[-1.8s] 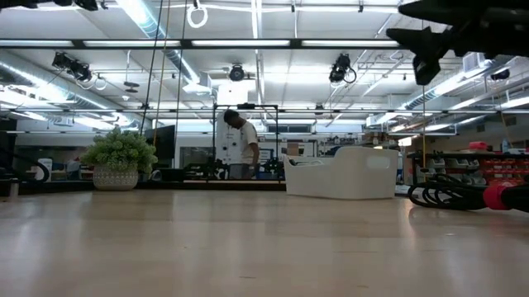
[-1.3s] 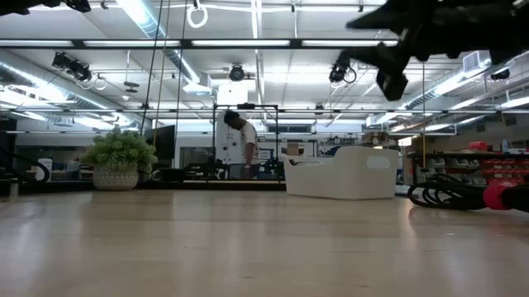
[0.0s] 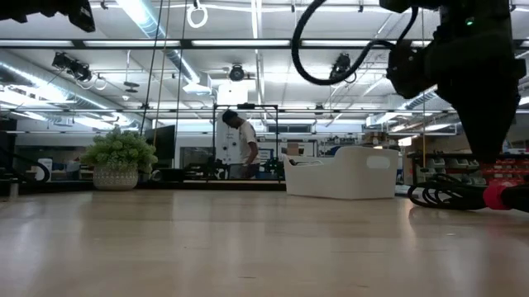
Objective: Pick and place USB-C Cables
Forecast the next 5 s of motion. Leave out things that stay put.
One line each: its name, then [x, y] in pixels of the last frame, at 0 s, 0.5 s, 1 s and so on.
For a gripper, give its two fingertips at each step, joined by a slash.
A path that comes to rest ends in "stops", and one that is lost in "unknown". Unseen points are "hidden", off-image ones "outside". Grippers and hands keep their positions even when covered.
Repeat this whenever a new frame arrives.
coiled black cable with red strap: [498, 196] [498, 196] [492, 194] [456, 176] [384, 139] [334, 121] [331, 135] [345, 153] [350, 160] stops
robot's left gripper: outside [104, 4]/[102, 2] [104, 16]/[101, 14] stops
robot's right gripper: [479, 164]/[490, 165] [487, 207]/[500, 202] [496, 214]/[500, 210] [474, 166]/[475, 166] [361, 103]/[364, 104] [330, 123]/[333, 124] [318, 135]/[322, 136] [334, 158]/[338, 158] [339, 152]/[348, 153] [325, 145]/[334, 147] [340, 125]/[347, 130]

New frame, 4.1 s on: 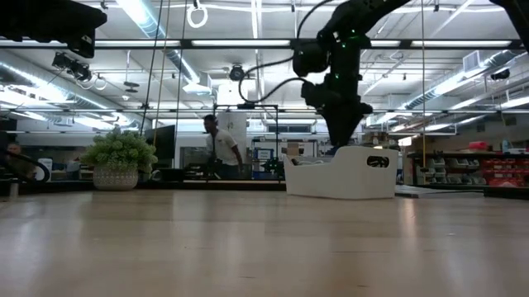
robot's right gripper: [333, 145]/[342, 146] [326, 148]/[335, 150] [350, 112]/[357, 116] [358, 66]/[365, 72] [366, 73]/[370, 85] [376, 80]/[376, 95] [396, 71]/[391, 88] [403, 80]/[398, 94] [409, 108]/[405, 121] [408, 113]/[402, 119] [407, 112]/[401, 116]

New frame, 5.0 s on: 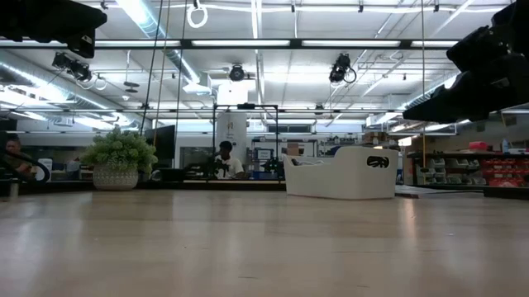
robot's left gripper: [104, 16]/[101, 14] [93, 72]/[90, 71] [93, 73]/[90, 72] [93, 73]/[90, 72] [104, 67]/[101, 66] [108, 62]/[106, 61] stops

